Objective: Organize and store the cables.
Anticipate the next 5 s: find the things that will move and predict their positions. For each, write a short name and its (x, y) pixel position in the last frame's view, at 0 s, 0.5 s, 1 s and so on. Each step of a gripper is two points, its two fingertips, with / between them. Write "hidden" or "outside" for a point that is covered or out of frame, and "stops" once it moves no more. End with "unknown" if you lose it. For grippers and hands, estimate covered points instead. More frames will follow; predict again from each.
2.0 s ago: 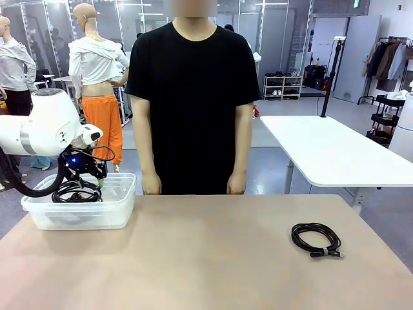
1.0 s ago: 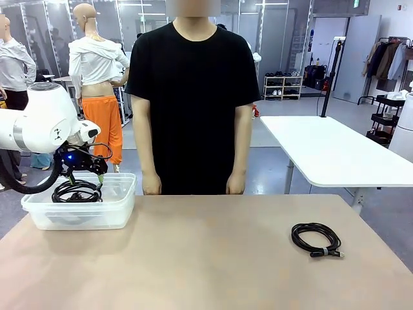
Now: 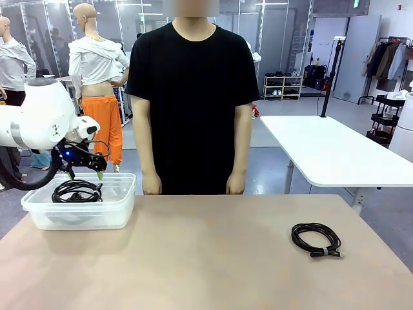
robot's left gripper: (99, 176)/(73, 176) (71, 177)/(47, 174) outside outside stops
robot's right gripper: outside outside outside outside outside (401, 214)/(402, 231) (340, 226)/(354, 249) (330, 240)/(342, 263) (329, 246)/(339, 268) (329, 252)/(334, 264) (325, 251)/(329, 260)

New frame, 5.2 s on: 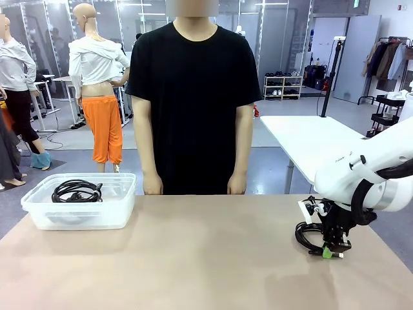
coiled black USB cable: (319, 239) (316, 234) (292, 211) (230, 222) (213, 241) (214, 246) stops
robot's left gripper: outside outside outside outside outside outside outside (10, 186)/(8, 171) (92, 187)/(85, 171) (167, 201)/(154, 181) (187, 216)/(174, 193)
robot's right gripper: (326, 255)/(326, 256) (322, 247)/(324, 251) (294, 225)/(295, 229) (229, 237)/(229, 241) (213, 246)/(213, 256) (213, 237)/(211, 256) (229, 225)/(225, 248) (280, 211)/(280, 234) (372, 206)/(382, 230) outside outside

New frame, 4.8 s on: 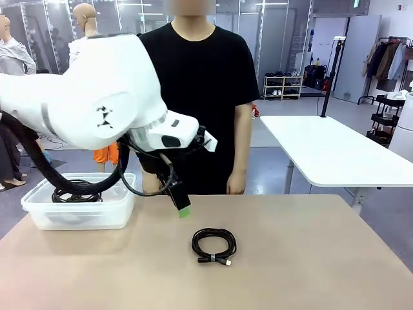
coiled black USB cable: (214, 246) (214, 246) (214, 246) (214, 246) (214, 246) (214, 246) (214, 246) (214, 246) (213, 244) (213, 215) (209, 190)
robot's left gripper: (185, 213)/(172, 190) (186, 216)/(174, 192) (186, 219)/(176, 193) (211, 234)/(210, 206) (211, 249)/(212, 225) (214, 261)/(215, 238) (213, 264)/(214, 244) (213, 260)/(213, 254) (214, 259)/(214, 255) (215, 236)/(215, 232) (208, 199)/(208, 195)

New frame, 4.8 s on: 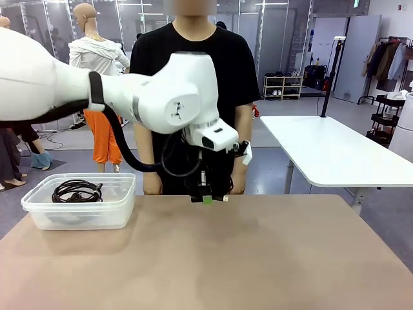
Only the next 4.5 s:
coiled black USB cable: (209, 187) (210, 195) (205, 192) (141, 186) (87, 182) (84, 187) (85, 191) stops
robot's left gripper: (209, 202)/(209, 198) (209, 208)/(210, 205) (201, 203)/(201, 200) (112, 182)/(113, 179) (83, 194)/(83, 192) (83, 203)/(84, 192) (84, 199)/(84, 186) stops

